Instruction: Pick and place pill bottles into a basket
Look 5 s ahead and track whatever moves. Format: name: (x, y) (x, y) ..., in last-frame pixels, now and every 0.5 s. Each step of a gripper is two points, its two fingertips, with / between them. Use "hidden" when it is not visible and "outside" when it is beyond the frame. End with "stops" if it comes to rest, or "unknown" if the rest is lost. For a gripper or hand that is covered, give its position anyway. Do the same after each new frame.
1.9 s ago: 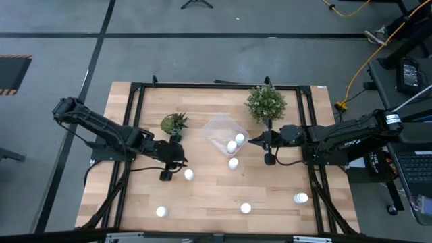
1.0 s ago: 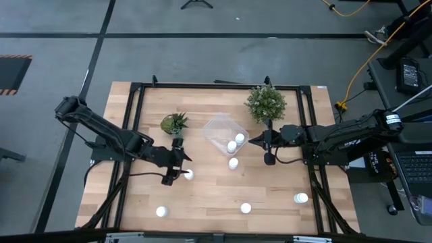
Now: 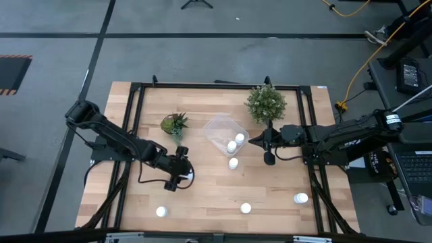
white pill bottle: (189, 175) (190, 175) (191, 172) (192, 167) (194, 163) (201, 152) (209, 141) (218, 133) (224, 132) (225, 134) (225, 138)
robot's left gripper: (191, 169)/(188, 178) (191, 169)/(187, 179) (192, 170)/(189, 178) (191, 169)/(188, 175) (196, 160)/(193, 166) (206, 148)/(202, 154) (214, 134)/(211, 140) (221, 129)/(218, 135) (227, 128)/(224, 133) (228, 132)/(224, 138) (227, 134)/(223, 140)

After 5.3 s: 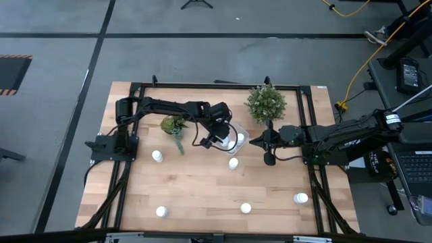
robot's left gripper: (227, 137)/(223, 142) (228, 138)/(223, 144) (227, 139)/(222, 145) (227, 140)/(223, 146) (227, 140)/(222, 146) (227, 140)/(221, 148) (227, 141)/(222, 148) (227, 141)/(221, 149) (218, 138)/(214, 144) (200, 152)/(200, 152) (193, 155)/(193, 155)
robot's right gripper: (250, 143)/(250, 143) (250, 143)/(250, 143) (250, 143)/(250, 143) (250, 143)/(250, 143) (250, 143)/(250, 143) (250, 143)/(250, 143) (250, 143)/(250, 143) (251, 144)/(251, 144) (249, 143)/(250, 143) (249, 147)/(249, 147) (248, 157)/(248, 157)

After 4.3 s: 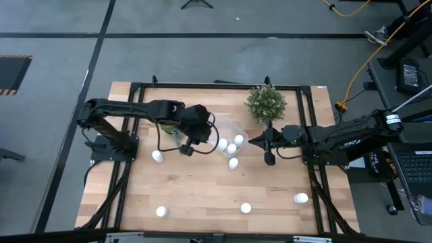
robot's left gripper: (207, 141)/(206, 143) (195, 154)/(195, 154) (190, 150)/(190, 150) stops
robot's right gripper: (249, 143)/(249, 142) (250, 155)/(250, 155) (245, 164)/(245, 164) (239, 172)/(239, 172) (237, 169)/(238, 165) (237, 171)/(239, 162) (237, 171)/(240, 162) (236, 166)/(240, 158) (233, 168)/(236, 159) (231, 166)/(234, 158) (230, 166)/(233, 158)

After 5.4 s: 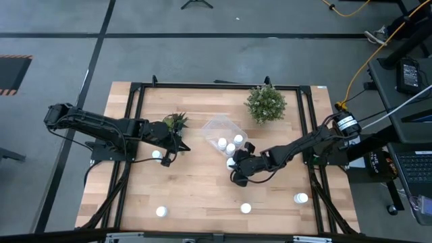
white pill bottle: (232, 164) (233, 167) (233, 166) (234, 153) (234, 135) (233, 129) (232, 131) (231, 132) (231, 134) stops
robot's right gripper: (230, 167)/(232, 161) (233, 171)/(234, 164) (233, 169)/(233, 162) (234, 158)/(233, 151) (235, 139)/(236, 132) (232, 129)/(233, 122) (230, 133)/(231, 126) (230, 135)/(232, 129) (231, 136)/(232, 130) stops

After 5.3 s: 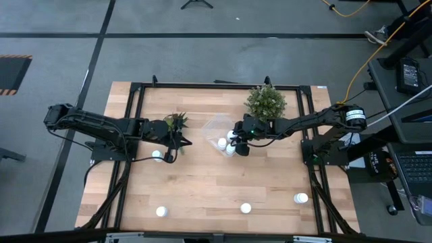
robot's left gripper: (192, 143)/(192, 144) (192, 143)/(192, 144) (192, 143)/(192, 143) (192, 143)/(192, 144) (192, 143)/(192, 144) (192, 143)/(192, 144) (190, 155)/(190, 155) (189, 159)/(189, 159) (194, 161)/(194, 161) stops
robot's right gripper: (231, 139)/(232, 132) (231, 139)/(232, 132) (231, 139)/(233, 132) (231, 138)/(233, 130) (236, 136)/(238, 129) (241, 149)/(241, 148) (250, 167)/(250, 166) (252, 180)/(251, 180) (255, 197)/(255, 197) (257, 212)/(257, 212) (253, 208)/(252, 204)

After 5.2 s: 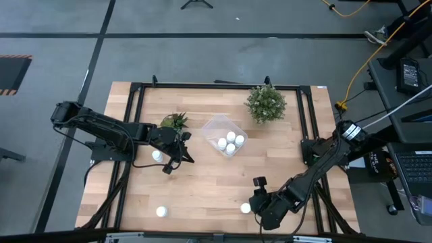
white pill bottle: (246, 208) (246, 208) (246, 208) (244, 207) (244, 207) (244, 206) (245, 201) (242, 182) (238, 163) (233, 144) (227, 124)
robot's left gripper: (194, 162)/(194, 162) (194, 162)/(194, 162) (194, 162)/(194, 162) (194, 162)/(194, 162) (194, 162)/(194, 162) (194, 162)/(194, 162) (194, 162)/(194, 162) (194, 162)/(194, 162) (195, 161)/(195, 162) (199, 149)/(199, 149) (199, 148)/(199, 149)
robot's right gripper: (252, 207)/(250, 200) (252, 214)/(250, 202) (249, 216)/(247, 203) (247, 213)/(244, 200) (246, 214)/(244, 201) (245, 210)/(243, 203) (245, 205)/(243, 198) (247, 186)/(244, 179) (242, 167)/(239, 160) (234, 144)/(232, 137) (227, 128)/(225, 121)

